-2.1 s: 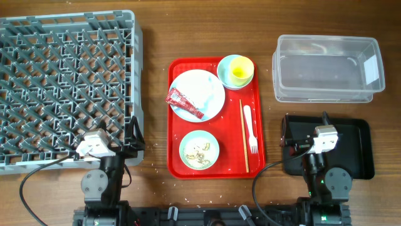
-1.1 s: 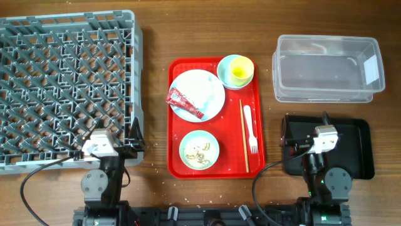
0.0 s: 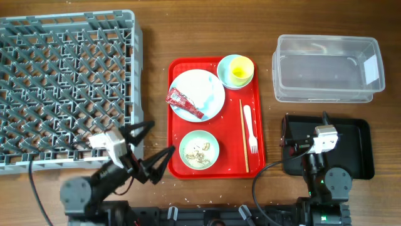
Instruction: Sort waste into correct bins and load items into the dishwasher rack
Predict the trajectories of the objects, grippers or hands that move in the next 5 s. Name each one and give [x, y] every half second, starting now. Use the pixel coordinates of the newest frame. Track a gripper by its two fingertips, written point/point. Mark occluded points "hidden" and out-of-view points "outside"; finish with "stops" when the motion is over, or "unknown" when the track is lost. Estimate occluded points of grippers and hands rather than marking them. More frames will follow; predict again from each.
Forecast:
large crumpled white napkin: [198, 89] [198, 89] [198, 89] [198, 89] [198, 89] [197, 87] [271, 45] hidden hidden [335, 80] [335, 80]
small crumpled white napkin: [202, 92] [202, 92] [202, 92] [202, 92] [202, 92] hidden [268, 50] [285, 66] [291, 73] stops
red wrapper: [184, 103] [184, 103] [184, 103] [184, 103] [184, 103] [185, 104] [189, 105] [189, 105] [188, 103] [189, 98] [195, 86]
light blue plate: [197, 95] [197, 95] [197, 95] [197, 95] [197, 95] [197, 95] [197, 95] [197, 95] [197, 94] [198, 91] [199, 87]
robot's left gripper: [153, 121]/[173, 146] [110, 104]/[141, 102] [67, 134]/[91, 113] stops
robot's right gripper: [286, 116]/[321, 112] [286, 116]/[321, 112] [270, 123]/[293, 115] [265, 117]/[274, 109] [193, 95]/[211, 93] [199, 95]/[205, 95] [288, 52]/[288, 52] [305, 51]/[334, 65] [179, 108]/[200, 94] [189, 112]/[202, 103] [180, 102]/[199, 91]

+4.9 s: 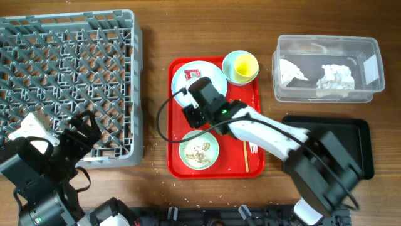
red wrapper: [195, 86] [194, 86] [197, 80] [229, 60] [316, 82] stops
green bowl: [199, 150] [199, 150] [199, 150] [199, 150] [199, 150] [199, 150] [199, 150] [199, 150] [200, 150] [206, 147] [221, 140]
rice and food scraps: [199, 153] [199, 153] [199, 153] [199, 153] [199, 153] [199, 153] [199, 153] [199, 153] hidden hidden [221, 143]
robot's right gripper: [185, 112]/[200, 102] [189, 89]/[204, 86] [192, 96]/[198, 94] [262, 52]/[262, 52] [298, 55]/[321, 72] [205, 85]/[230, 75] [176, 113]/[197, 104] [177, 150]/[195, 144] [175, 159]/[189, 155] [189, 156]/[194, 154] [204, 146]/[204, 146]

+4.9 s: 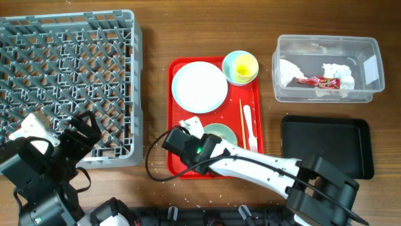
green bowl: [217, 143] [236, 130] [313, 112] [327, 132] [331, 139] [330, 146] [338, 140] [331, 132] [324, 123] [293, 123] [226, 135]
rice and food scraps: [217, 146] [237, 132] [313, 117] [331, 137] [336, 147] [331, 162] [339, 163] [338, 161] stops
robot's right gripper: [199, 149]/[200, 149] [216, 136]/[216, 136] [297, 101]/[297, 101] [325, 116]/[325, 117] [335, 124]/[335, 124] [340, 130]/[340, 131] [352, 128]/[352, 128] [353, 124]/[353, 124] [348, 123]/[348, 123] [282, 116]/[282, 116] [195, 138]/[195, 138]

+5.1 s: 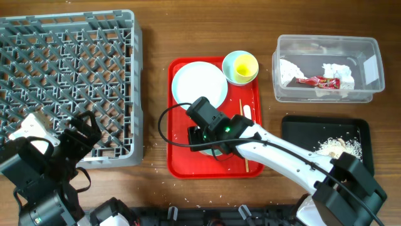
green bowl: [212, 137] [200, 137] [200, 137] [200, 137] [200, 137] [200, 137] hidden [200, 136] [195, 128] [184, 112] [96, 73]
robot's left gripper: [67, 135]/[91, 113] [67, 135]/[91, 113] [67, 135]/[91, 113] [83, 137]/[98, 113] [155, 132]/[174, 132] [191, 142]/[222, 144] [206, 138]/[231, 141] [213, 138]/[221, 139] [217, 135]/[217, 135] [215, 119]/[215, 119] [100, 63]/[100, 63]
robot's right gripper: [194, 139]/[194, 139] [181, 140]/[196, 138] [294, 96]/[326, 115] [292, 97]/[325, 116] [284, 82]/[314, 99] [290, 78]/[320, 96] [323, 81]/[353, 104] [304, 75]/[334, 95] stops

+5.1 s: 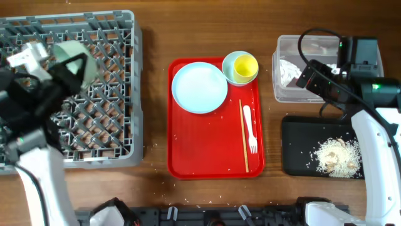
green bowl: [75, 63] [69, 80] [64, 89] [58, 97] [59, 98] [59, 98] [59, 99] [57, 103] stops
robot's left gripper: [86, 56]/[86, 56] [69, 74]/[69, 74] [52, 92]/[49, 85] [25, 116]/[22, 112] [65, 76]/[65, 76] [56, 94]/[56, 94] [48, 87]/[48, 87] [41, 106]/[41, 106] [66, 72]/[74, 60] [202, 87]/[222, 92] [209, 100]/[224, 106]

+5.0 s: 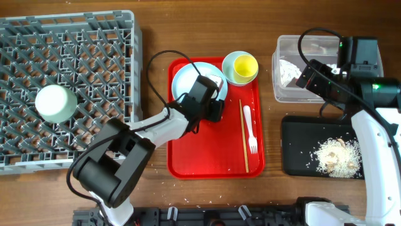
light blue plate: [199, 87] [197, 90] [192, 82] [175, 61] [139, 49] [125, 51] [126, 64] [127, 76] stops
robot's left gripper: [209, 100]/[224, 106] [215, 106]/[218, 107] [219, 96]/[219, 96] [155, 42]/[155, 42] [121, 38]/[121, 38] [113, 46]/[123, 40] [119, 38]/[139, 41] [218, 70]/[246, 82] [211, 42]/[243, 51] [227, 59]/[244, 63] [253, 66]/[265, 73]

